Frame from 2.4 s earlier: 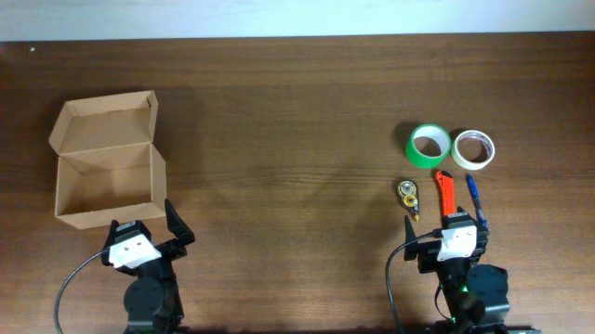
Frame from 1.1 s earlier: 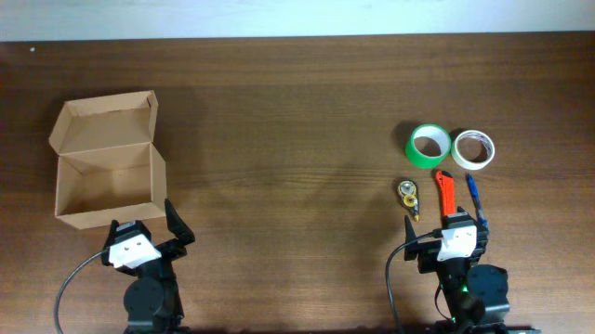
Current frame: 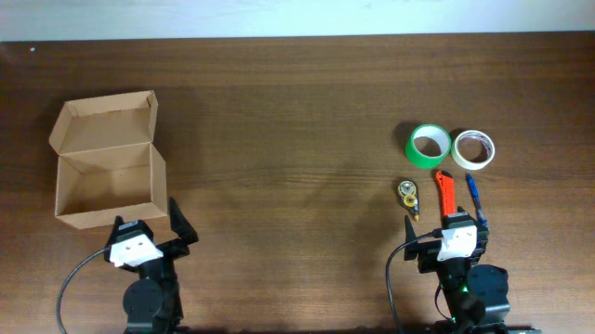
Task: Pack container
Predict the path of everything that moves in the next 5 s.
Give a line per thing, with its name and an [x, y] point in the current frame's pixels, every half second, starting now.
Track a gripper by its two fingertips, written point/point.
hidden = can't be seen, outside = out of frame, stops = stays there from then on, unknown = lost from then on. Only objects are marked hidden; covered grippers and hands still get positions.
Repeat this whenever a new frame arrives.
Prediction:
open cardboard box: [109, 160] [109, 160] [109, 160] [109, 160] [109, 160] [109, 160] [105, 166] [124, 149] [167, 88] [256, 81] [306, 106]
robot's left gripper: [122, 218]/[170, 200] [106, 183]/[156, 163] [80, 71]/[136, 57] [105, 111]/[148, 104] [135, 160]/[173, 155] [146, 170]/[177, 166] [155, 176]/[155, 175] [170, 177]/[170, 177] [225, 85]/[225, 85] [331, 104]/[331, 104] [361, 158]/[361, 158]
robot's right gripper: [408, 217]/[457, 209] [417, 199]/[469, 193] [467, 130]/[525, 133] [451, 100]/[498, 106] [448, 108]/[494, 117] [452, 108]/[498, 117] [455, 109]/[503, 117] [456, 108]/[504, 117] [458, 110]/[505, 119] stops

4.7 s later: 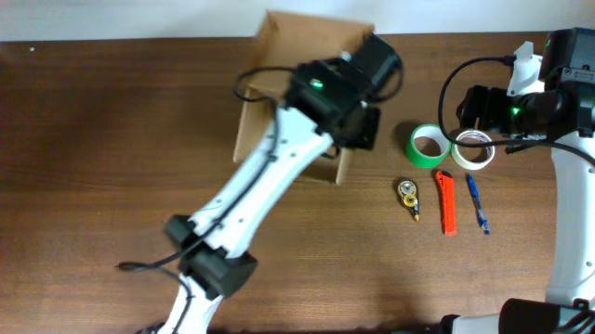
open cardboard box: [302, 98] [309, 110] [315, 122] [322, 135] [314, 139] stops
robot's left gripper: [351, 139]/[351, 139] [366, 161]/[366, 161] [366, 161]/[366, 161] [365, 158]/[366, 158] [344, 153]/[377, 154] [336, 120]/[373, 123] [204, 52]/[254, 46] [31, 86]/[84, 68] [20, 148]/[73, 129] stops
robot's right gripper: [458, 112]/[506, 121] [458, 113]/[506, 122] [459, 110]/[506, 120] [459, 110]/[506, 120] [458, 110]/[505, 120] [458, 110]/[505, 120] [469, 113]/[520, 120] [464, 127]/[505, 131] [415, 133]/[449, 136] [399, 138]/[427, 139] [398, 143]/[426, 143]

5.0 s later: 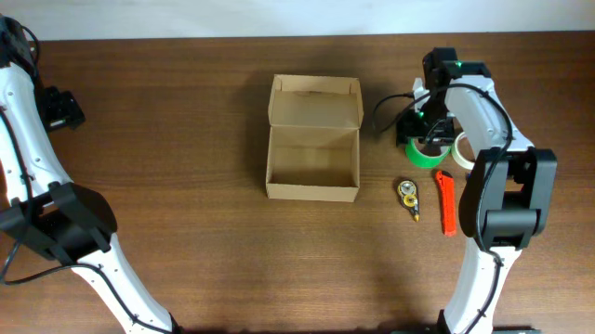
green tape roll: [428, 146] [428, 146] [428, 146] [428, 146] [424, 148] [426, 125] [414, 73] [310, 108] [300, 135] [299, 148] [301, 149]
robot's right gripper: [398, 143]/[426, 143] [428, 117]/[456, 121] [435, 130]/[463, 135] [430, 148]/[454, 152] [440, 151]/[442, 151] [445, 129]/[446, 129] [434, 73]/[434, 73] [327, 102]/[328, 102] [318, 128]/[319, 128] [317, 139]/[317, 139] [319, 140]/[319, 139]

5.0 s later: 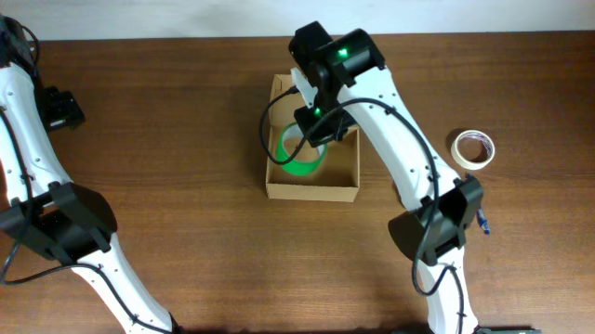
green tape roll: [301, 149] [299, 139] [299, 144] [299, 149] [298, 155] [297, 160] [295, 163] stops
robot's right gripper: [319, 140]/[319, 139] [317, 129]/[317, 129] [321, 145]/[322, 145] [317, 141]/[318, 141] [312, 145]/[313, 145] [310, 154]/[311, 154] [309, 159]/[312, 158] [304, 163]/[318, 157] [326, 117]/[345, 108] [453, 98]/[480, 99] [485, 140]/[507, 148]

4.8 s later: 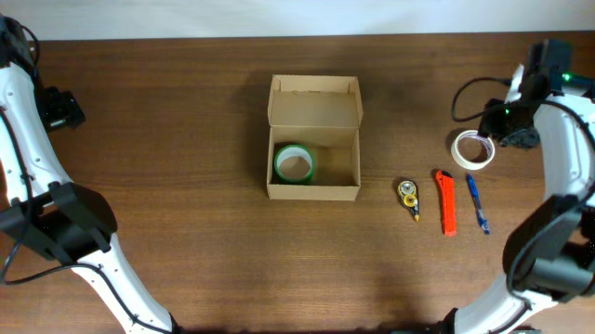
white tape roll: [472, 149] [472, 149] [472, 149] [467, 148] [363, 134] [298, 145] [298, 153] [296, 155] [295, 154] [296, 156] [297, 159]
robot's right gripper: [481, 133]/[505, 140] [486, 151]/[506, 161] [486, 158]/[490, 160] [478, 155]/[478, 155] [374, 66]/[375, 66] [315, 145]/[316, 145] [312, 147]/[312, 147] [310, 143]/[310, 142] [308, 143]/[309, 142] [310, 148]/[310, 147] [314, 157]/[314, 157]

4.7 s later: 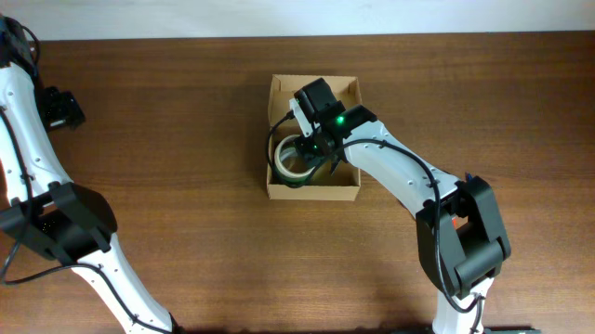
yellow correction tape dispenser: hidden hidden hidden hidden [409, 199] [409, 199] [409, 199] [410, 198] [412, 198] [414, 185] [422, 154]
robot's right gripper: [310, 148]/[310, 148] [314, 157]/[314, 157] [298, 166]/[333, 146] [327, 123]/[353, 110] [471, 140]/[484, 142] [416, 189]/[434, 191] [406, 198]/[433, 199] [400, 199]/[429, 197] [405, 201]/[420, 200] [408, 196]/[417, 196] [415, 151]/[425, 151]

